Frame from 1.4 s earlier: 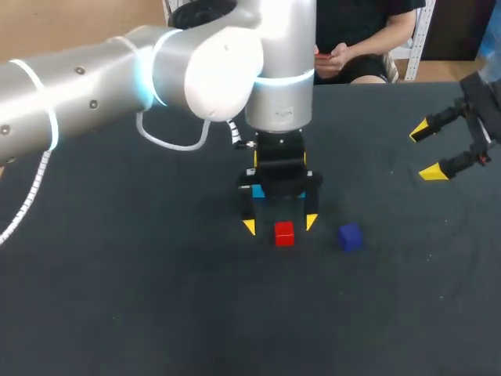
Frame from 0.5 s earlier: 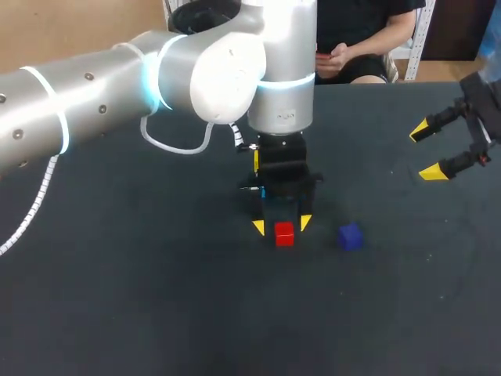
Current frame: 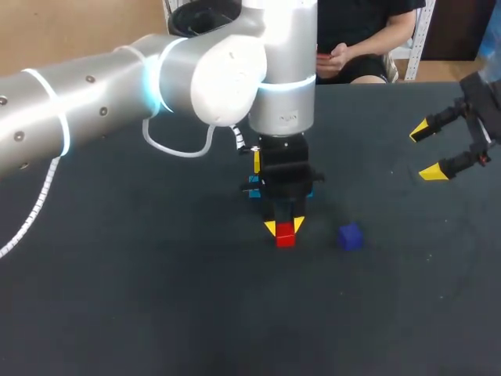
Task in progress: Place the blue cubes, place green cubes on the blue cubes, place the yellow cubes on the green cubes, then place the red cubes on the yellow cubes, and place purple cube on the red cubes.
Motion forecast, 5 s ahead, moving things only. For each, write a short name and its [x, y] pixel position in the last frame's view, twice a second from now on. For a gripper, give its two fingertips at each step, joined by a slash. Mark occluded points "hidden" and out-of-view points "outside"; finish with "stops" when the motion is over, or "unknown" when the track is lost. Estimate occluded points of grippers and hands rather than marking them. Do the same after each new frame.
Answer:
red cube: [285, 234] [277, 204] [268, 174] [260, 144] [264, 145] [266, 146] [270, 148] stops
robot's left gripper: [294, 230]/[278, 232] [285, 194]/[271, 201] [262, 141]/[252, 152] [257, 134]/[256, 146] [263, 138]/[262, 150] [265, 137]/[265, 148] [267, 139]/[267, 150] [269, 139]/[269, 150] [268, 127]/[268, 158] [258, 127]/[258, 150] [255, 145]/[255, 145]

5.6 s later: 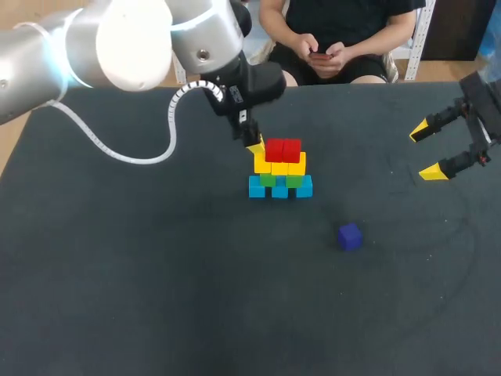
robot's left gripper: [260, 149]/[260, 149] [258, 147]/[258, 147] [229, 116]/[228, 139] [183, 125]/[179, 161] [174, 132]/[170, 169] stops
robot's right gripper: [422, 174]/[413, 139] [422, 174]/[413, 139] [422, 175]/[413, 139] [422, 174]/[413, 139] [422, 174]/[413, 139] [417, 185]/[402, 148] [391, 208]/[367, 170] [382, 236]/[358, 199] [372, 250]/[349, 213] [368, 254]/[344, 217] [361, 246]/[349, 227]

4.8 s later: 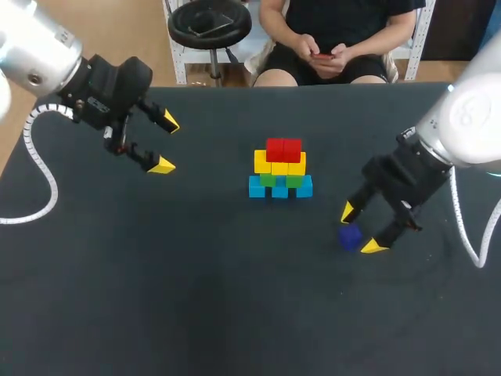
purple cube: [350, 237] [349, 215] [345, 190] [328, 150] [306, 133] [291, 134] [287, 137] stops
robot's right gripper: [365, 252]/[345, 221] [359, 241]/[351, 228] [353, 194]/[350, 181] [336, 150]/[335, 137] [310, 136]/[310, 123] [295, 137]/[294, 125] [290, 141]/[289, 129] [290, 141]/[289, 129] [288, 140]/[288, 129] [288, 142]/[287, 128] [292, 142]/[293, 110]

